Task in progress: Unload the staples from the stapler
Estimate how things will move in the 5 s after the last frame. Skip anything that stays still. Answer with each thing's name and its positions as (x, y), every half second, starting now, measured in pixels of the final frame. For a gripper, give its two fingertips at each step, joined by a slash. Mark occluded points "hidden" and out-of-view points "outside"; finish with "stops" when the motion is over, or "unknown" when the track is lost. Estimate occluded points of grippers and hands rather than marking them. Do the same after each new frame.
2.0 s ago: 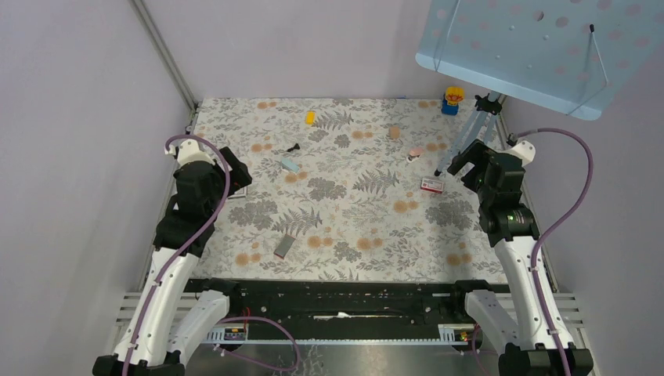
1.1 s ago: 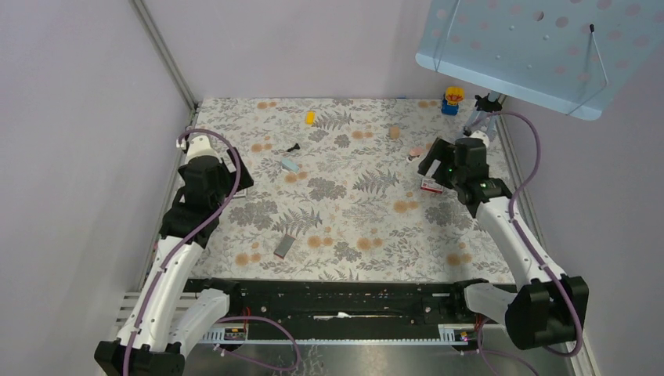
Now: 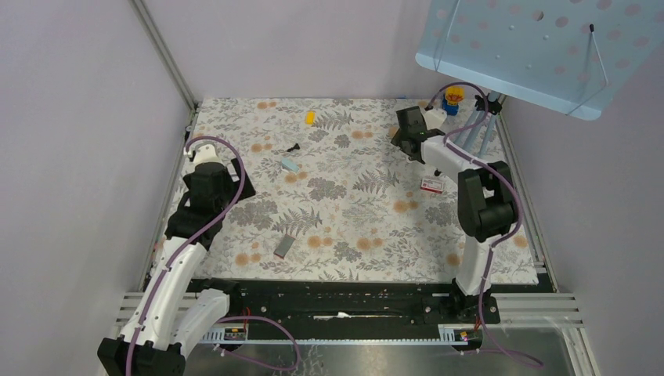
pink mini stapler: hidden hidden hidden (400, 171) hidden (368, 220) (368, 221) (368, 221) (368, 220) (367, 218) (366, 211)
robot's left gripper: (216, 191)/(247, 180) (216, 193)/(247, 182) (217, 193)/(247, 182) (217, 193)/(248, 182) (225, 195)/(254, 184) (229, 196)/(257, 185) (229, 196)/(258, 185) (229, 196)/(258, 185) (229, 196)/(258, 185) (229, 196)/(258, 185) (247, 190)/(272, 180)
robot's right gripper: (403, 143)/(421, 154) (406, 147)/(421, 155) (412, 152)/(416, 155) (403, 167)/(408, 168) (374, 202)/(379, 202) (367, 221)/(372, 219) (358, 218)/(375, 212) (361, 218)/(373, 214) (363, 218)/(375, 215) (364, 216)/(371, 215) (367, 202)/(373, 201)

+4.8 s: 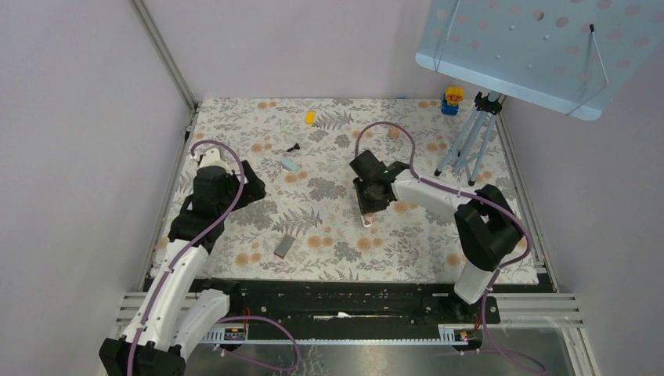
pink mini stapler: (366, 217) (365, 199) (363, 191) (359, 189) (352, 188) (351, 190) (357, 186) (359, 190) (362, 189) stops
robot's left gripper: (235, 193)/(263, 183) (292, 193)/(315, 190) (320, 192)/(342, 197) (330, 194)/(348, 202) (334, 194)/(349, 201) (332, 194)/(347, 200) (330, 184)/(346, 189) (329, 169)/(346, 173) (328, 171)/(345, 175) (320, 173)/(341, 179) (321, 182)/(344, 200)
robot's right gripper: (364, 212)/(370, 211) (366, 187)/(372, 188) (363, 186)/(368, 186) (358, 184)/(363, 184) (349, 183)/(353, 183) (350, 189)/(354, 188) (357, 188)/(361, 187) (358, 194)/(362, 193) (363, 189)/(368, 189) (365, 186)/(370, 186) (367, 190)/(372, 192)

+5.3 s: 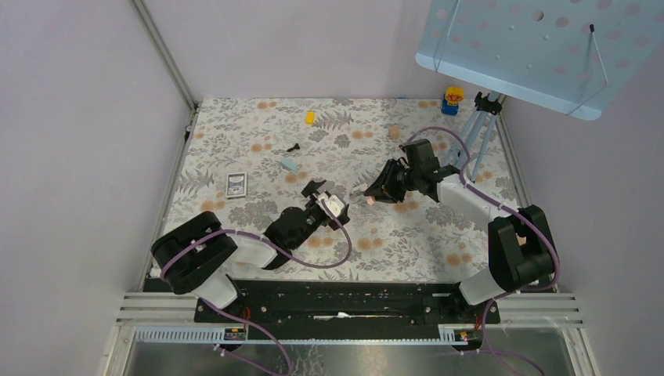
pink mini stapler: (365, 195) (364, 196) (365, 197) (365, 196) hidden hidden hidden hidden hidden hidden (349, 153)
robot's left gripper: (327, 181)/(349, 203) (349, 182)/(365, 206) (358, 186)/(365, 198) (359, 188)/(363, 194) (352, 195)/(356, 201) (353, 189)/(358, 195) (353, 155)/(358, 157) (344, 160)/(350, 161) (342, 159)/(354, 161) (341, 159)/(355, 161) (338, 154)/(357, 157)
robot's right gripper: (366, 193)/(370, 197) (364, 192)/(368, 196) (364, 195)/(368, 199) (364, 197)/(368, 201) (363, 173)/(374, 183) (379, 163)/(394, 171) (391, 177)/(409, 185) (393, 186)/(411, 194) stops

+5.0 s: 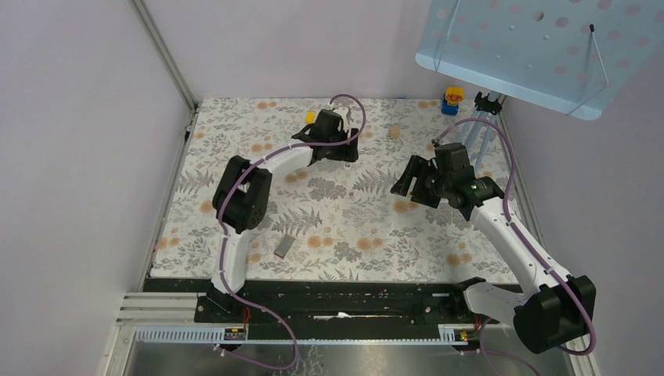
light blue mini stapler: hidden (289, 165) (289, 165) (289, 165) (287, 169) (284, 175) (283, 176) (284, 182) (287, 187) stops
robot's left gripper: (338, 153)/(357, 156) (300, 149)/(327, 148) (274, 157)/(299, 152) (270, 154)/(292, 152) (267, 168)/(285, 168) (264, 171)/(282, 170) (254, 170)/(274, 169) (254, 180)/(272, 179) (248, 172)/(268, 171) (290, 164)/(313, 174) (287, 180)/(308, 193)

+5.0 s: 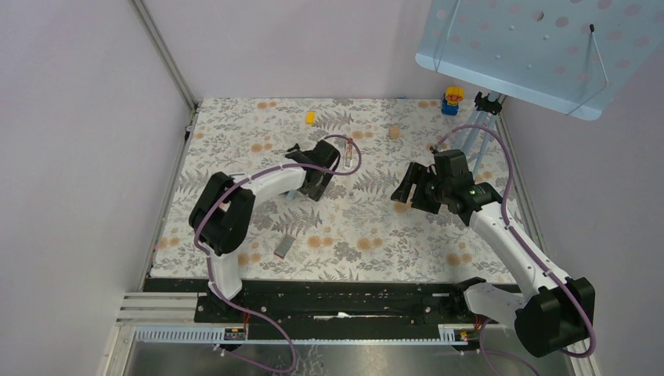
light blue mini stapler: (288, 189) (288, 189) (288, 189) (288, 189) (289, 189) (296, 190) (306, 190) (316, 188) (331, 189) stops
robot's left gripper: (287, 181)/(308, 193) (283, 184)/(301, 194) (283, 184)/(300, 192) (279, 182)/(295, 188) (284, 185)/(298, 187) (297, 188)/(308, 188) (300, 185)/(309, 184) (313, 179)/(320, 175) (331, 183)/(337, 178) stops
robot's right gripper: (392, 196)/(411, 203) (392, 197)/(410, 204) (392, 197)/(410, 204) (392, 197)/(410, 204) (392, 197)/(410, 204) (392, 197)/(410, 204) (392, 197)/(410, 204) (378, 194)/(392, 200) (340, 193)/(354, 193) (334, 193)/(347, 192) (334, 191)/(340, 191)

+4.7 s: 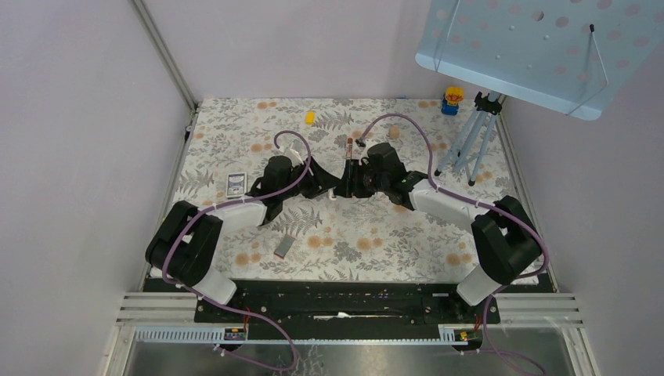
light blue mini stapler: (336, 190) (336, 191) (342, 193) (352, 191) (352, 187) (349, 188) (347, 186) (347, 185) (352, 186) stops
robot's left gripper: (334, 184)/(341, 180) (333, 185)/(340, 180) (321, 180)/(339, 174) (306, 199)/(327, 197) (314, 204)/(335, 206) (322, 200)/(342, 203) (329, 199)/(347, 201) (328, 195)/(346, 198) (325, 188)/(342, 190) (323, 184)/(340, 185) (323, 181)/(341, 182)
robot's right gripper: (335, 192)/(344, 191) (334, 192)/(339, 192) (343, 198)/(348, 198) (352, 195)/(358, 196) (353, 187)/(358, 188) (350, 189)/(354, 191) (347, 189)/(351, 191) (347, 188)/(351, 189) (351, 188)/(355, 189) (351, 198)/(356, 198) (352, 199)/(356, 200)

